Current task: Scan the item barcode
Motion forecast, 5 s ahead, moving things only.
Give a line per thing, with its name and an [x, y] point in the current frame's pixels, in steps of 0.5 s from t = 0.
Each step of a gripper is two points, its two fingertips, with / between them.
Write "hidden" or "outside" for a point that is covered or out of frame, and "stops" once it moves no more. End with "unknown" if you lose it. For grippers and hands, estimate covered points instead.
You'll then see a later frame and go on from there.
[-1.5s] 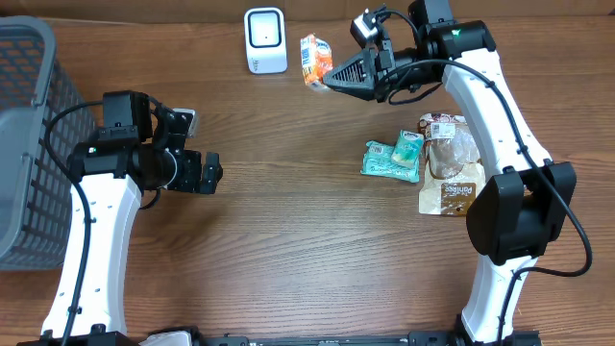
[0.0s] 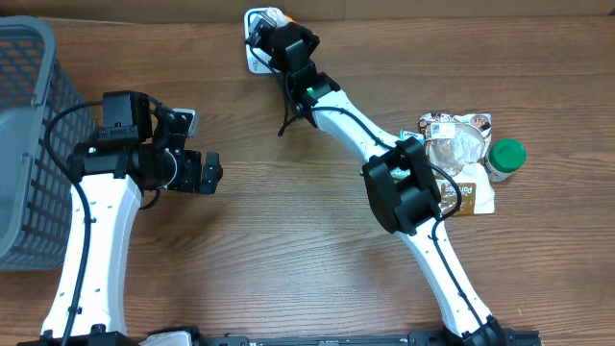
small orange and white packet: [279, 21] [273, 23] hidden hidden [433, 156] stops
robot's left gripper: [173, 166]/[220, 171] [173, 166]/[220, 171] [173, 166]/[220, 171] [173, 166]/[220, 171] [173, 166]/[220, 171] [173, 166]/[220, 171] [173, 166]/[220, 171] [173, 166]/[220, 171] [173, 166]/[220, 171] [173, 166]/[220, 171] [136, 171]/[192, 177]
robot's right gripper: [292, 27]/[292, 27] [285, 34]/[285, 34] [322, 56]/[322, 56] [434, 135]/[434, 135] [411, 127]/[457, 136] [426, 108]/[487, 113] [496, 92]/[564, 97] [457, 170]/[511, 169] [441, 192]/[490, 192] stops

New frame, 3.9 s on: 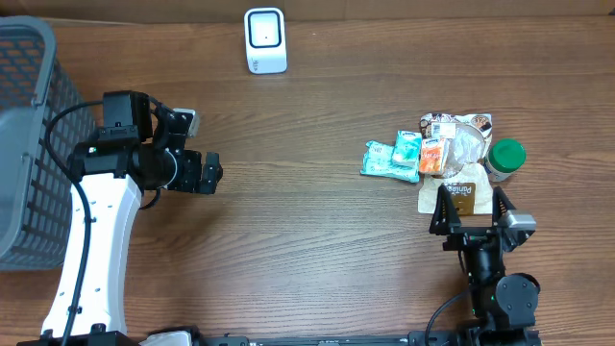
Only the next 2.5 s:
robot's left gripper: [173, 166]/[220, 171] [173, 166]/[220, 171] [150, 167]/[202, 173] [121, 180]/[183, 179] [141, 203]/[196, 203] [141, 203]/[196, 203]

